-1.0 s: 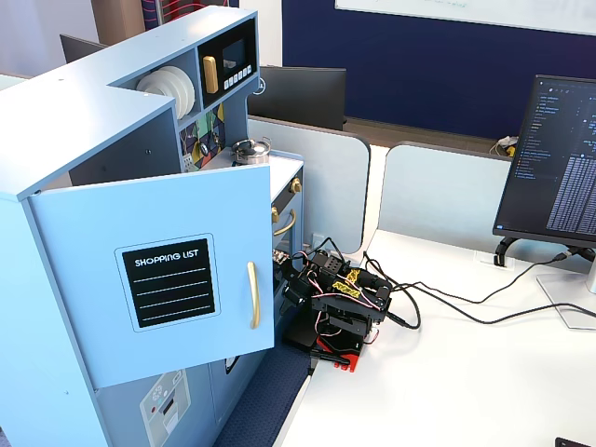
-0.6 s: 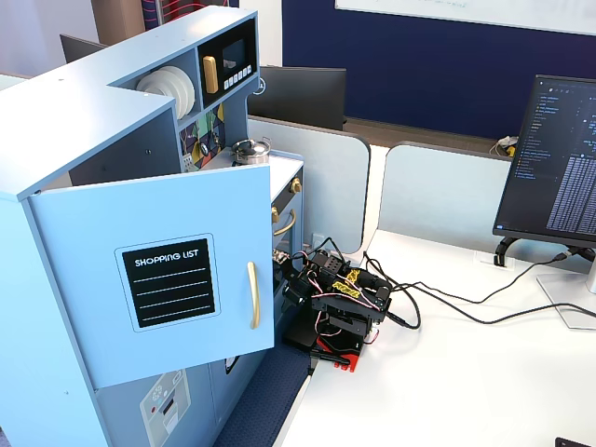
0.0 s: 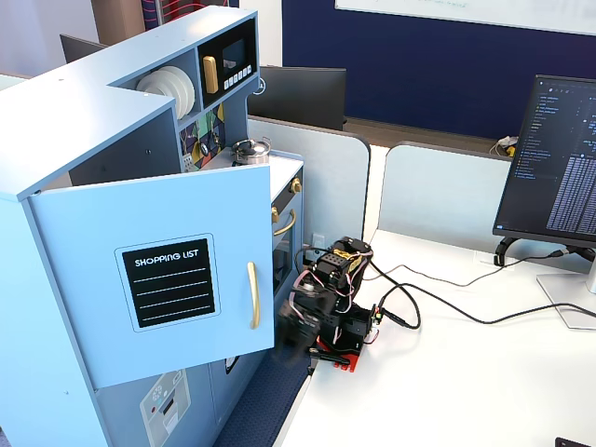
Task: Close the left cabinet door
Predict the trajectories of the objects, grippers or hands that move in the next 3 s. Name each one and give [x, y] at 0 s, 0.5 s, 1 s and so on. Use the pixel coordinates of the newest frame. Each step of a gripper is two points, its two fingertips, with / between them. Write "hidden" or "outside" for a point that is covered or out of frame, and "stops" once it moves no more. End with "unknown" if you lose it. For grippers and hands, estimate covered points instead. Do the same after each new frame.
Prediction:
light blue cabinet door with shopping list: [165, 271] [165, 271] [165, 271] [149, 260] [133, 248] [123, 241] [123, 241]
black robot gripper: [276, 358]/[290, 366] [301, 397]/[317, 402] [262, 393]/[275, 401] [224, 353]/[234, 362] [186, 312]/[192, 323] [193, 293]/[197, 304] [250, 304]/[255, 311]

